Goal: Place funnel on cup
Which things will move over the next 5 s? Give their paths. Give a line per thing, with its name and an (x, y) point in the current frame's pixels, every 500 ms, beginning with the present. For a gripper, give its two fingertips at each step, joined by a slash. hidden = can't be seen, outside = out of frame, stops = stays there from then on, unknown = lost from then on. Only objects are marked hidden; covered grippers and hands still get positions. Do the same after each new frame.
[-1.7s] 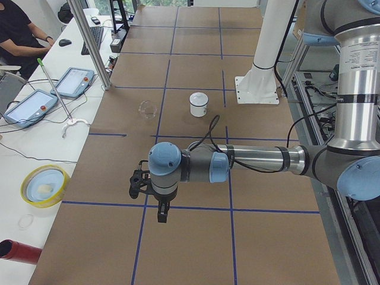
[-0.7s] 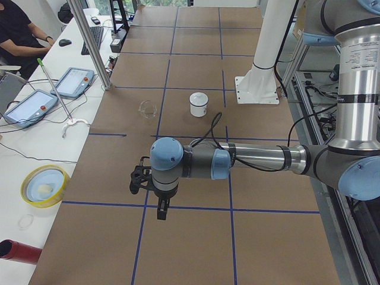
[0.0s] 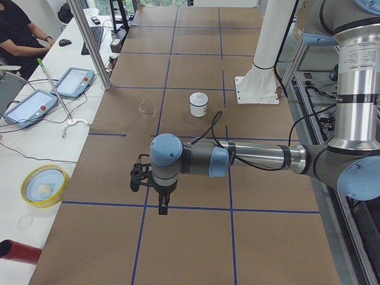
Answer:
white round lid: (199, 99) (199, 99) (199, 99) (199, 99) (199, 99) (199, 99) (198, 98) (196, 96) (195, 96) (194, 110) (193, 123)
black robot gripper: (163, 214)/(164, 204) (174, 171)/(175, 162) (186, 127)/(187, 120) (193, 103)/(194, 96) (196, 101)/(197, 95) (198, 99)/(200, 94) (199, 97)/(201, 93) (198, 95)/(198, 92) (196, 94)/(196, 92) (195, 109)/(196, 106) (195, 122)/(196, 119)

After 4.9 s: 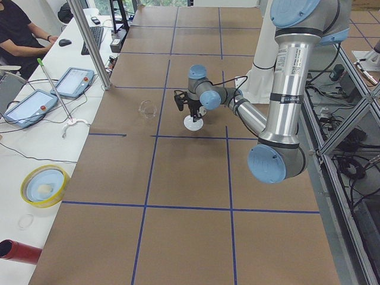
clear funnel: (148, 110) (148, 110) (148, 110) (148, 110) (148, 110) (148, 110) (148, 110) (148, 110) (145, 104) (150, 98) (173, 90)
black robot gripper: (195, 122)/(195, 119) (196, 125)/(197, 121) (191, 124)/(192, 120) (172, 116)/(172, 110) (154, 108)/(152, 101) (149, 110)/(148, 103) (147, 110)/(146, 105) (147, 109)/(146, 106) (144, 103)/(144, 100) (148, 96)/(148, 93) (168, 87)/(168, 85)

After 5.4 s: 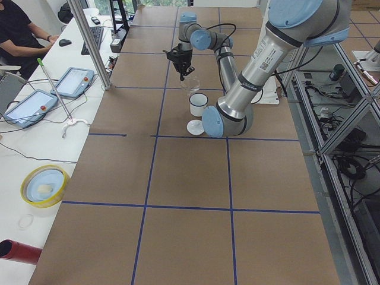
clear funnel: (190, 84) (196, 88) (200, 92) (200, 94) (200, 95) stops
black robot gripper: (182, 81)/(183, 79) (188, 85)/(189, 83) (192, 88)/(194, 87) (192, 91)/(194, 90) (192, 92)/(194, 91) (192, 92)/(194, 92) (192, 93)/(194, 93) (191, 93)/(194, 94) (189, 89)/(196, 93) (181, 105)/(190, 109) (171, 142)/(177, 141)

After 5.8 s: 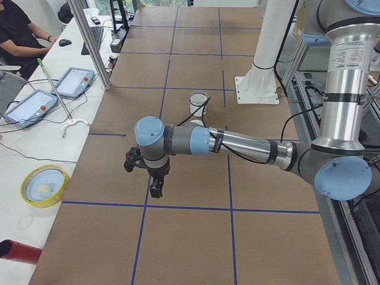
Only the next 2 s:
black robot gripper: (155, 198)/(158, 189) (163, 208)/(166, 199) (169, 214)/(171, 205) stops

